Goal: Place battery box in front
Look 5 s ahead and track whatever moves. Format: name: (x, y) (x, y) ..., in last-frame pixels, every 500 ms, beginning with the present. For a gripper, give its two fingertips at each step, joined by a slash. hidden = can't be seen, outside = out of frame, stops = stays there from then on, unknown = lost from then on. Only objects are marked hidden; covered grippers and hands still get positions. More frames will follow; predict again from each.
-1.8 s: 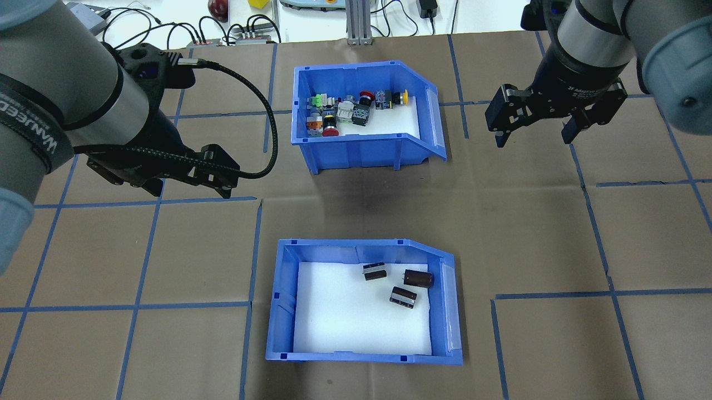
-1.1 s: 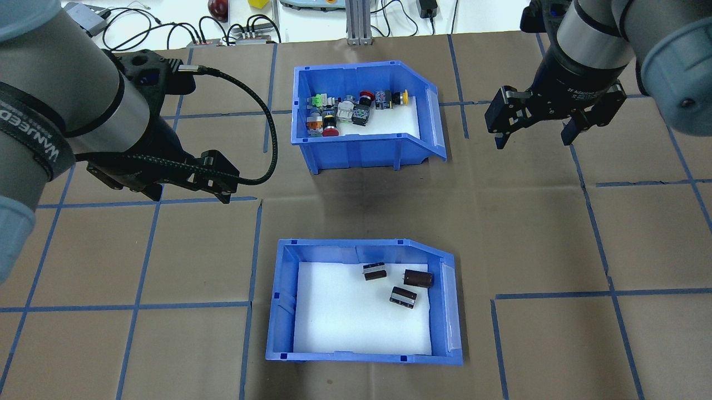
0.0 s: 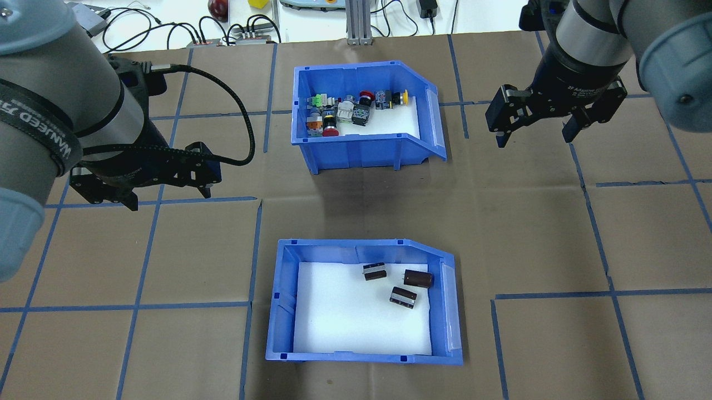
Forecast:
blue bin with black batteries: (364, 300) (364, 300) (364, 300) (364, 300) (364, 300) (364, 300) (364, 300) (364, 300) (371, 307) (378, 310) (355, 285)
blue bin with colourful push buttons: (367, 117) (367, 117) (367, 117) (367, 117) (367, 117) (367, 117) (367, 117) (367, 117) (366, 117) (366, 107) (409, 82)
robot's left gripper: (140, 203)/(206, 192) (146, 226)/(206, 195) (171, 298)/(214, 244) (223, 374)/(240, 309) (275, 387)/(279, 324) (315, 393)/(317, 334) (336, 399)/(337, 341) (339, 371)/(340, 351) (357, 375)/(357, 375) (364, 370)/(364, 370) (338, 345)/(338, 345)
robot's right gripper: (502, 142)/(563, 138) (492, 134)/(550, 126) (477, 116)/(521, 95) (427, 114)/(448, 80) (386, 131)/(391, 94) (347, 156)/(346, 120) (348, 165)/(346, 130) (357, 168)/(356, 146) (356, 156)/(356, 154) (354, 137)/(354, 135) (394, 111)/(394, 109)

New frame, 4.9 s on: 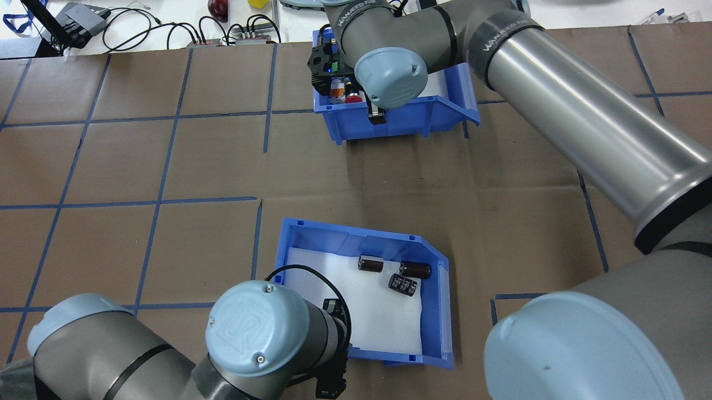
blue bin with black batteries: (362, 292) (322, 253) (314, 215) (332, 160) (351, 108) (369, 101) (371, 108) (367, 119) stops
blue bin with colourful push buttons: (394, 83) (481, 78) (557, 91) (576, 118) (594, 144) (598, 148) (596, 154) (590, 161) (565, 187) (530, 220) (480, 236)
robot's left gripper: (346, 352)/(346, 352) (303, 309)/(303, 309) (295, 266)/(295, 266) (315, 189)/(315, 189) (340, 143)/(340, 143) (360, 135)/(360, 134) (360, 147)/(361, 130) (351, 153)/(351, 119) (336, 146)/(335, 111) (277, 154)/(297, 114) (196, 155)/(246, 127)
robot's right gripper: (383, 115)/(383, 112) (470, 107)/(470, 104) (550, 120)/(549, 117) (578, 153)/(577, 150) (601, 179)/(600, 176) (607, 185)/(606, 182) (605, 192)/(603, 188) (601, 200)/(599, 196) (574, 230)/(573, 226) (534, 265)/(533, 261) (477, 287)/(477, 282)

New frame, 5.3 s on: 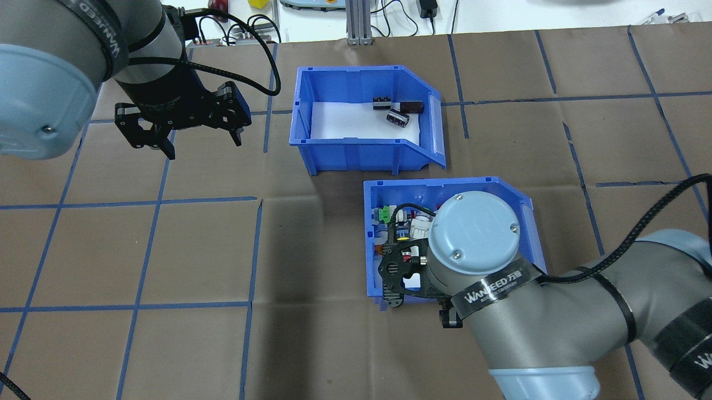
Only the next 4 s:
blue bin with colourful push buttons: (454, 241) (419, 249) (415, 253) stops
robot's left gripper: (177, 154)/(237, 142) (172, 163)/(233, 163) (163, 195)/(227, 194) (165, 201)/(228, 205) (130, 192)/(194, 192) (124, 195)/(188, 193) stops
robot's right gripper: (444, 295)/(443, 290) (406, 303)/(405, 297) (403, 322)/(401, 284) (398, 321)/(396, 270) (405, 296)/(405, 243) (441, 237)/(451, 188) (482, 192)/(515, 155) (492, 155)/(545, 142) (499, 148)/(559, 147)

